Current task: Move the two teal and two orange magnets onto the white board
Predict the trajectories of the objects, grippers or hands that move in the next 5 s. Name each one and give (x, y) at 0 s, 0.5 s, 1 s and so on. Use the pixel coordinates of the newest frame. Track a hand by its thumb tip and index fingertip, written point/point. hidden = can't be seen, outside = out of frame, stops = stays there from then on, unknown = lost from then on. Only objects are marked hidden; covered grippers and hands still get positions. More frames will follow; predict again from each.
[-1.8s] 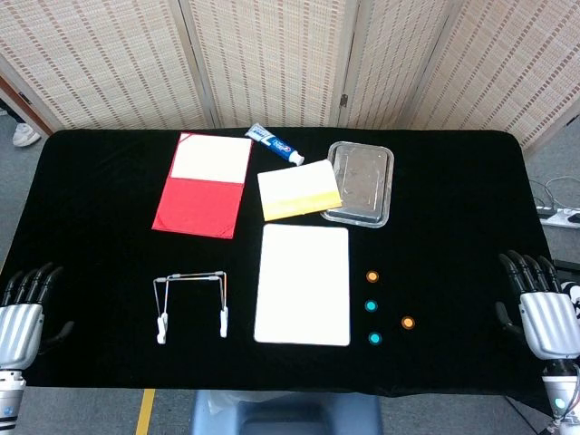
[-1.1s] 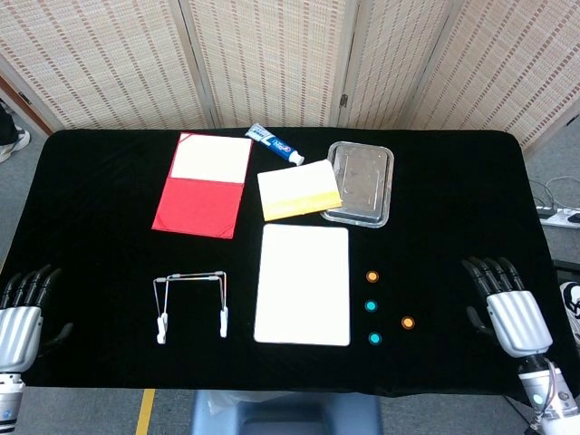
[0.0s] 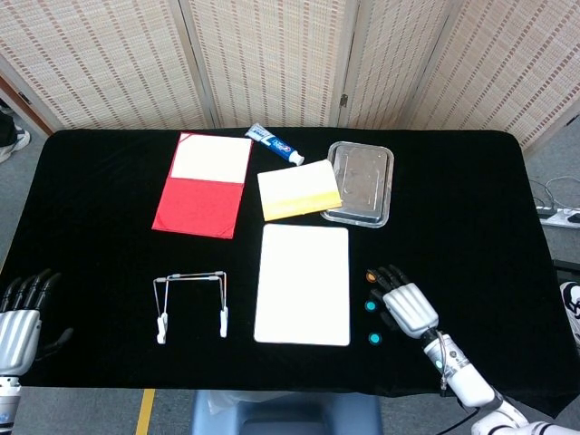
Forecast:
teal magnet: (371, 306) (371, 306) (371, 306) (370, 306) (351, 303) (312, 306) (293, 310) stops
right robot hand: (382, 314)/(372, 294) (377, 312)/(368, 295) (375, 312)/(366, 295) (375, 311)/(367, 296) (357, 309)/(347, 295) (319, 312)/(305, 299) (309, 312)/(280, 282) (361, 329)/(340, 306) (388, 342)/(373, 323) (382, 345)/(368, 327) (380, 344)/(368, 327)

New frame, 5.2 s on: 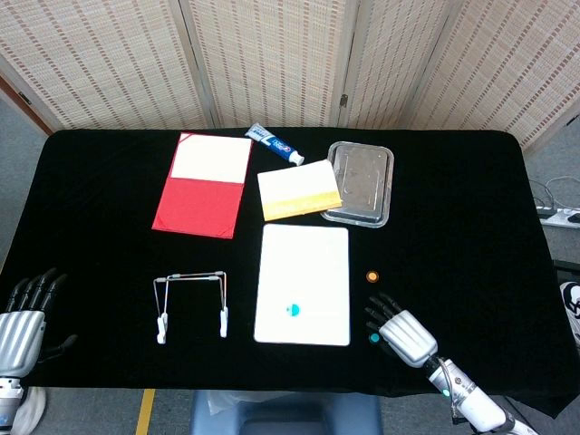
teal magnet: (374, 338) (349, 320) (310, 312) stops
orange magnet: hidden hidden (408, 323) (408, 323) (408, 323) hidden (408, 323) (408, 323) (406, 322) (380, 310) (322, 286)
right robot hand: (380, 343)/(368, 327) (355, 327)/(342, 313) (315, 318)/(302, 305) (316, 317)/(303, 305) (316, 316)/(297, 299) (361, 314)/(343, 293) (399, 324)/(388, 303) (412, 332)/(404, 314) (410, 329)/(402, 314) (385, 318)/(376, 302) (326, 294)/(315, 279)

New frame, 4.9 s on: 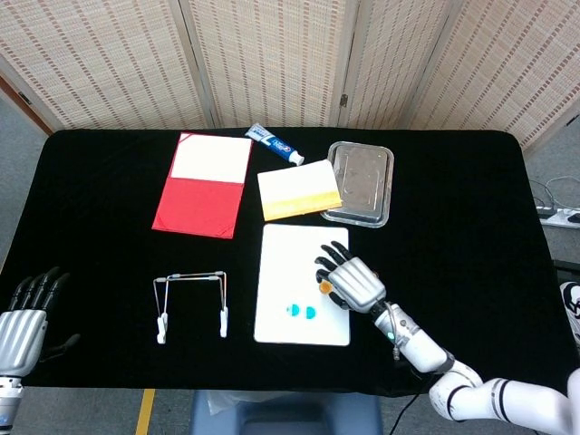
orange magnet: (325, 287) (307, 283) (293, 277) stops
orange magnet: (372, 276) (372, 276) (372, 276) (372, 276) (372, 276) (372, 276) (372, 276) (367, 276) (341, 277) (310, 278) (308, 278)
right robot hand: (330, 295)/(319, 280) (311, 290)/(300, 276) (297, 284)/(286, 271) (296, 282)/(277, 256) (362, 274)/(350, 253) (372, 280)/(362, 261) (378, 284)/(369, 267) (371, 283)/(363, 268) (345, 284)/(335, 270) (314, 285)/(304, 273) (312, 285)/(302, 273)

